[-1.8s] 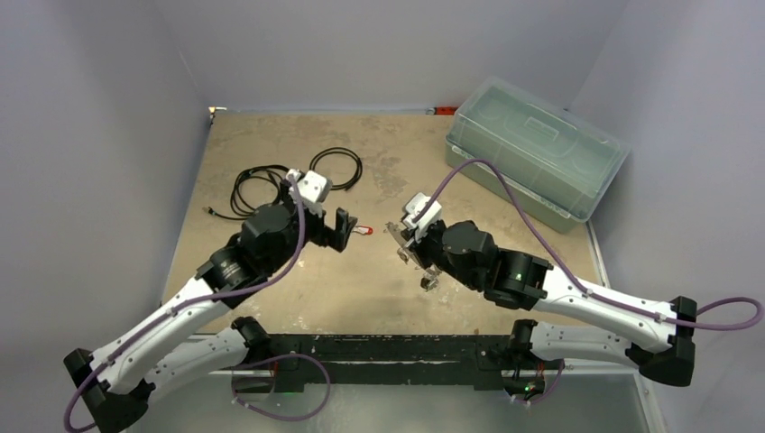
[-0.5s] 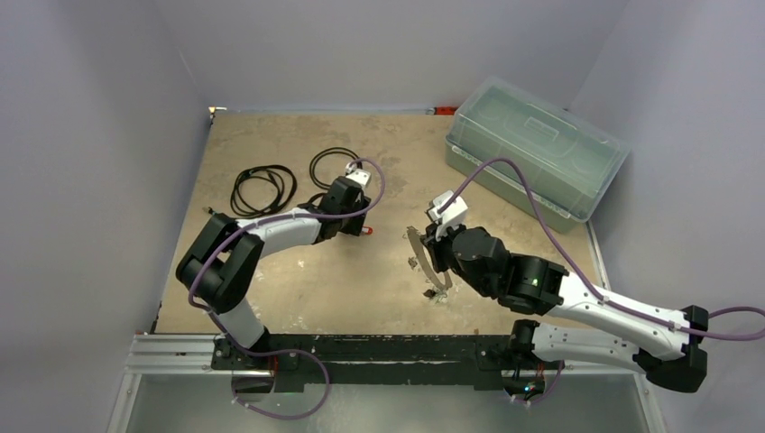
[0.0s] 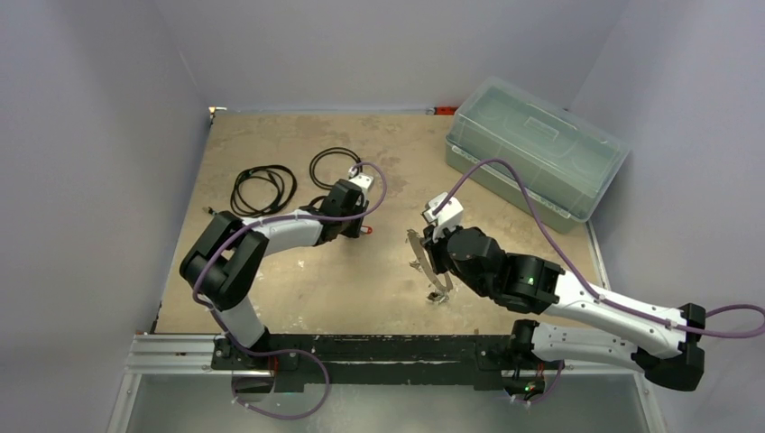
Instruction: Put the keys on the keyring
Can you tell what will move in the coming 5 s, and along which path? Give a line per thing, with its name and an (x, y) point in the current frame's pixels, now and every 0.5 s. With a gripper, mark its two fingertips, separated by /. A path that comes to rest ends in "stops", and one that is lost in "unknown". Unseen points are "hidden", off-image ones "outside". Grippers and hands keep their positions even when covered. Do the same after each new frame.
key with red tag: (361, 231) (361, 231) (361, 231) (361, 231) (362, 231) (363, 234) (363, 241) stops
robot's left gripper: (351, 224)/(358, 227) (357, 226)/(358, 227) (343, 219)/(360, 224) (347, 222)/(358, 226) (356, 221)/(357, 221) (354, 240)/(358, 241) (344, 243)/(352, 245) (352, 244)/(360, 247) (354, 247)/(358, 248) (355, 248)/(356, 248) (358, 241)/(359, 241)

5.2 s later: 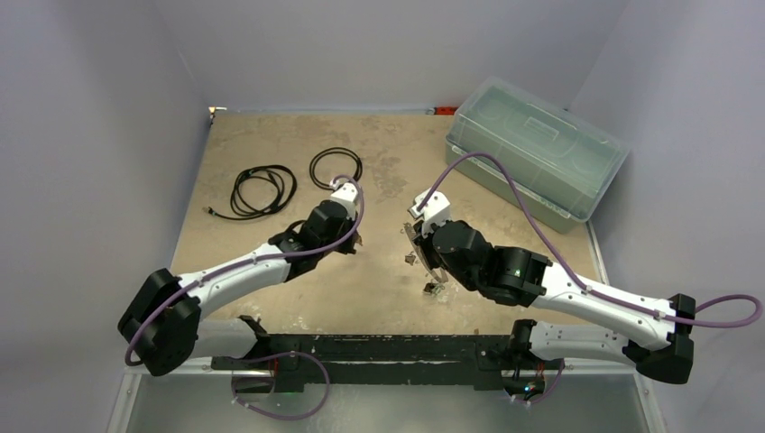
key with red tag: (357, 242) (347, 218) (350, 224) (362, 242) (371, 252) (376, 254) (379, 256) (380, 257) (380, 256) stops
large metal keyring with hanging keys: (426, 254) (414, 251) (399, 267) (400, 263) (401, 261) (400, 266) (399, 270) (398, 273) (397, 272) (394, 269) (392, 267)
robot's left gripper: (356, 235)/(357, 235) (346, 211)/(348, 212) (350, 218)/(351, 219) (364, 241)/(364, 243) (373, 250)/(373, 252) (374, 252)/(375, 254) (377, 256)/(378, 257) (378, 258)/(378, 260) (375, 254)/(375, 256) stops
robot's right gripper: (418, 234)/(418, 234) (410, 236)/(410, 236) (393, 252)/(393, 252) (391, 249)/(391, 249) (392, 245)/(392, 245) (390, 254)/(390, 254) (385, 258)/(385, 258) (384, 260)/(384, 260) (385, 258)/(385, 258) stops

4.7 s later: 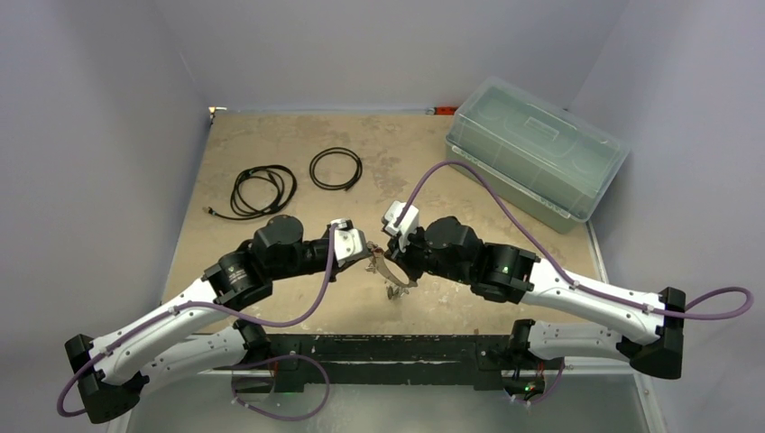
key with red tag: (377, 251) (377, 251) (377, 250) (380, 249) (383, 249) (385, 250) (387, 252) (384, 262) (380, 278) (382, 283) (383, 285)
large metal keyring with hanging keys: (392, 267) (392, 267) (391, 261) (392, 260) (391, 260) (390, 258) (391, 258) (391, 269) (388, 283) (390, 287) (392, 289)
robot's left gripper: (372, 251)/(373, 253) (373, 251)/(373, 253) (376, 253)/(377, 255) (378, 253)/(378, 255) (381, 247)/(383, 253) (380, 240)/(383, 253) (375, 231)/(379, 253) (382, 234)/(382, 262) (386, 254)/(381, 271) (386, 264)/(382, 277) (389, 273)/(386, 279)
robot's right gripper: (384, 254)/(384, 254) (385, 253)/(385, 253) (385, 248)/(385, 248) (385, 246)/(385, 246) (383, 243)/(383, 243) (384, 240)/(384, 240) (389, 240)/(389, 240) (388, 257)/(388, 257) (382, 271)/(382, 271) stops

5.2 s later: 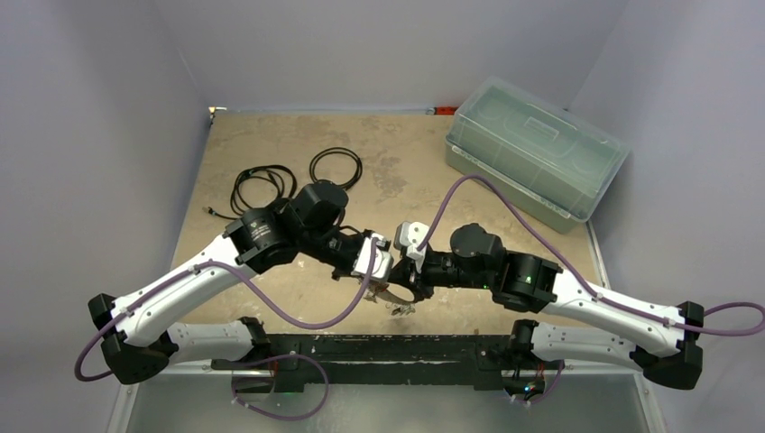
key with red tag: (384, 286) (383, 279) (381, 276) (384, 265) (386, 253) (388, 242) (386, 240) stops
large metal keyring with hanging keys: (393, 291) (396, 287) (392, 282) (392, 271) (391, 259) (391, 248) (389, 243) stops
robot's left gripper: (387, 275)/(386, 277) (386, 273)/(385, 276) (387, 268)/(387, 270) (388, 247)/(388, 250) (385, 232)/(385, 234) (384, 227)/(385, 229) stops
robot's right gripper: (383, 277)/(383, 277) (384, 274)/(386, 267) (387, 269)/(392, 253) (389, 266)/(396, 247) (403, 253)/(412, 234) (398, 243)/(404, 230) (384, 245)/(391, 232) (384, 241)/(390, 229) (384, 238)/(390, 227) (382, 237)/(386, 229) (382, 234)/(384, 231)

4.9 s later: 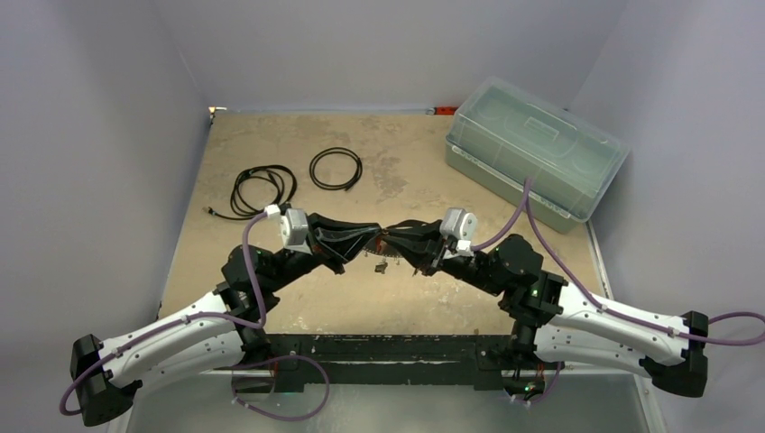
key with red tag: (381, 243) (382, 246) (385, 251) (388, 252) (390, 271) (391, 269) stops
large metal keyring with hanging keys: (391, 240) (383, 249) (370, 264) (389, 255) (384, 282) (386, 274) (387, 276) (384, 274) (386, 275) (392, 275) (382, 271)
robot's left gripper: (380, 225)/(381, 227) (379, 225)/(380, 227) (366, 211)/(378, 235) (371, 229)/(375, 249) (379, 236)/(380, 252) (387, 248)/(386, 263) (391, 253)/(390, 261) (391, 252)/(390, 262) (390, 257)/(389, 261) stops
robot's right gripper: (382, 235)/(384, 231) (383, 232)/(383, 232) (387, 241)/(387, 241) (391, 240)/(391, 240) (388, 258)/(388, 258) (390, 258)/(390, 258) (389, 260)/(389, 260) (389, 262)/(389, 262) (390, 263)/(390, 263) (393, 263)/(394, 257) (396, 258)/(402, 240)

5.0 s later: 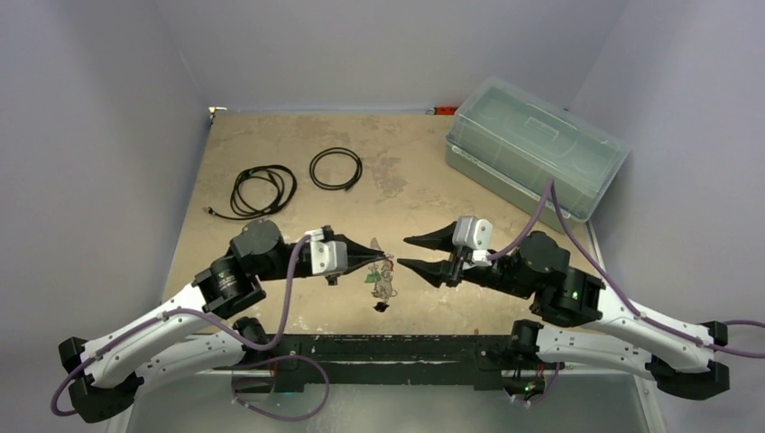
key with red tag: (390, 264) (388, 259) (389, 256) (390, 253) (395, 235) (393, 229) (390, 228) (390, 226) (391, 228) (394, 235) (402, 230)
large metal keyring with hanging keys: (381, 270) (382, 270) (382, 268) (381, 265) (387, 247) (386, 241) (383, 240) (385, 237) (386, 232) (396, 249) (391, 246)
robot's left gripper: (385, 254)/(385, 256) (382, 252)/(382, 254) (382, 250)/(382, 252) (369, 223)/(381, 252) (372, 211)/(391, 244) (384, 205)/(408, 240) (384, 205)/(400, 220) (391, 212)/(393, 214) (391, 222)/(393, 225) (391, 228)/(397, 239) (387, 215)/(409, 251)
robot's right gripper: (397, 258)/(403, 240) (391, 259)/(397, 242) (377, 257)/(377, 257) (384, 244)/(384, 244) (391, 216)/(391, 216) (391, 212)/(391, 212) (390, 209)/(390, 209) (389, 208)/(389, 208) (390, 212)/(390, 212) (391, 218)/(391, 218) (398, 208)/(398, 208)

